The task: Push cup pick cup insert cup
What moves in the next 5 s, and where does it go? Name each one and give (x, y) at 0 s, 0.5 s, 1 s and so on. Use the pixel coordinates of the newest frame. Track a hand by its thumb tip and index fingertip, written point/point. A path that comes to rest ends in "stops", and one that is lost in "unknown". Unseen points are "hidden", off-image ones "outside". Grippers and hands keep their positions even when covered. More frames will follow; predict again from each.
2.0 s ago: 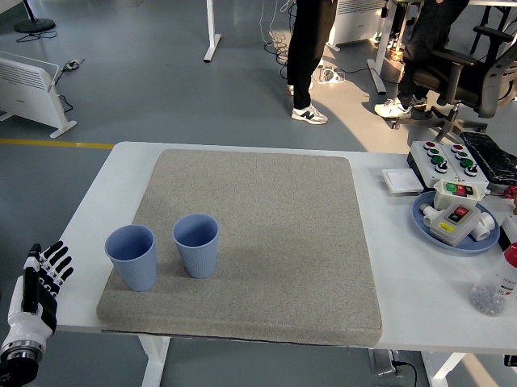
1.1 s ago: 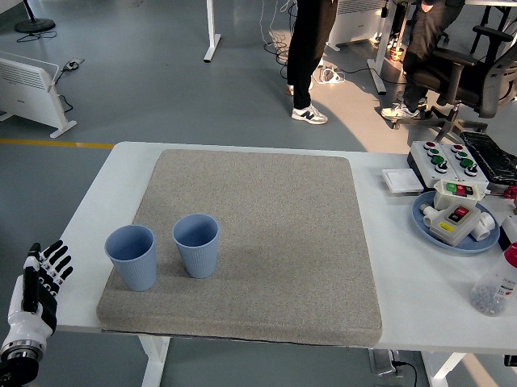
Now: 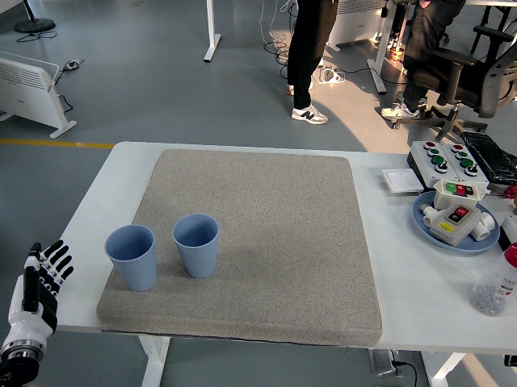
blue ribbed cup: (132, 257) (132, 257) (132, 257) (132, 257) (132, 257) (132, 257) (132, 257) (132, 257) (133, 254) (135, 248) (141, 239)
black and white robot hand: (37, 244)/(61, 242) (44, 241)/(67, 239) (21, 245)/(51, 247) (46, 257)/(74, 266) (90, 265)/(114, 278) (119, 267)/(138, 282) (125, 265)/(145, 281) (128, 265)/(146, 281) (130, 264)/(147, 281) (134, 257)/(150, 274) (143, 247)/(158, 265)

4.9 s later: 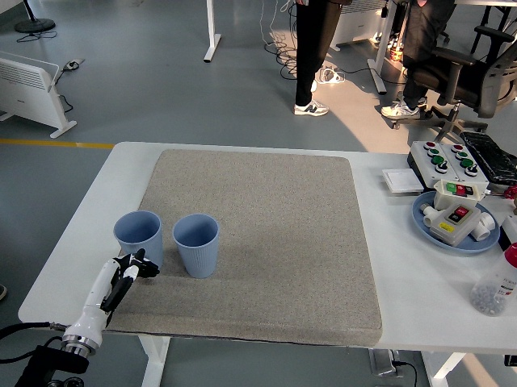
blue ribbed cup: (140, 241) (144, 231) (148, 223) (152, 217) (155, 211) (156, 206) (157, 202) stops
black and white robot hand: (142, 250)/(158, 268) (148, 237)/(162, 255) (153, 227)/(166, 244) (157, 220)/(170, 237) (163, 213)/(173, 229) (167, 207)/(175, 223) (168, 202)/(177, 219) (165, 201)/(175, 219) (139, 191)/(151, 210) (164, 191)/(162, 190) (208, 227)/(201, 198)

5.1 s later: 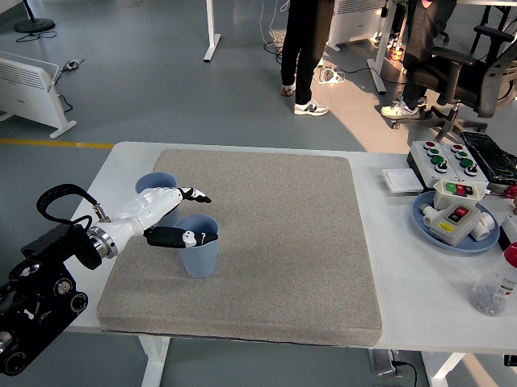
blue ribbed cup: (196, 245) (196, 245) (196, 245) (194, 248) (192, 247) (192, 249) (196, 245) (194, 234) (187, 189) (158, 162) (146, 156)
black and white robot hand: (217, 236)/(210, 201) (219, 262)/(221, 220) (212, 263)/(220, 216) (196, 267)/(215, 220) (187, 266)/(214, 221) (187, 268)/(215, 224) (191, 264)/(218, 219) (189, 252)/(217, 206) (182, 209)/(212, 163) (156, 180)/(177, 135) (146, 173)/(163, 129)

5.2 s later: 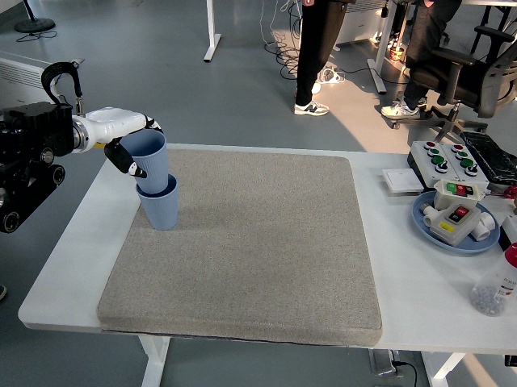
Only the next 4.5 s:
blue ribbed cup: (145, 160) (150, 163) (154, 176) (157, 193) stops
black and white robot hand: (146, 176)/(162, 132) (153, 177)/(164, 134) (160, 174)/(163, 127) (165, 133)/(163, 98) (172, 89)/(172, 91) (116, 122)/(133, 127) (62, 190)/(85, 187) (63, 222)/(88, 219) (61, 215)/(87, 212) (51, 212)/(77, 208)

